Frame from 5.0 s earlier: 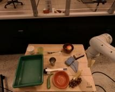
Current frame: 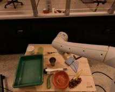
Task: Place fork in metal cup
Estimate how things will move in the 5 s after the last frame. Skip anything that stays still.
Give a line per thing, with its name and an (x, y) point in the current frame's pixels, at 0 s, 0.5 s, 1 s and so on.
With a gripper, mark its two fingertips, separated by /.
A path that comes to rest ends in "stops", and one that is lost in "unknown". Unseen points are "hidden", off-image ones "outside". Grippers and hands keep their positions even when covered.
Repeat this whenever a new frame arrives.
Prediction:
robot's right gripper: (66, 60)/(59, 50) (63, 59)/(56, 50) (62, 58)/(54, 50) (61, 58)/(54, 50) (61, 58)/(53, 50) (60, 57)/(53, 49) (60, 56)/(52, 49) (60, 56)/(52, 49) (60, 55)/(53, 48) (60, 55)/(53, 48) (60, 54)/(52, 48)

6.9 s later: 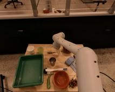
metal fork: (54, 52) (54, 52) (54, 52) (54, 52) (54, 52) (54, 51) (53, 50) (53, 50) (53, 51) (53, 52) (53, 52)
robot's right gripper: (58, 55)/(51, 49) (57, 56)/(51, 50) (56, 55)/(52, 52) (54, 53)/(54, 53) (55, 53)/(54, 53) (54, 52)/(54, 52) (54, 51)/(53, 51) (54, 51)/(53, 50) (55, 52)/(54, 51) (56, 53)/(56, 53) (57, 54)/(56, 54)

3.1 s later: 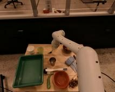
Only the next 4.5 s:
metal fork: (53, 50) (53, 50) (53, 51) (53, 52) (53, 52) (53, 53) (53, 53) (54, 54) stops
robot's right gripper: (53, 51)/(53, 50) (55, 51)/(54, 51) (55, 52)/(55, 52) (57, 53)/(56, 53) (56, 55)/(56, 54) (57, 55)/(56, 55) (57, 56)/(56, 56) (57, 57)/(56, 57) (56, 58)/(56, 57) (54, 59)/(53, 59)

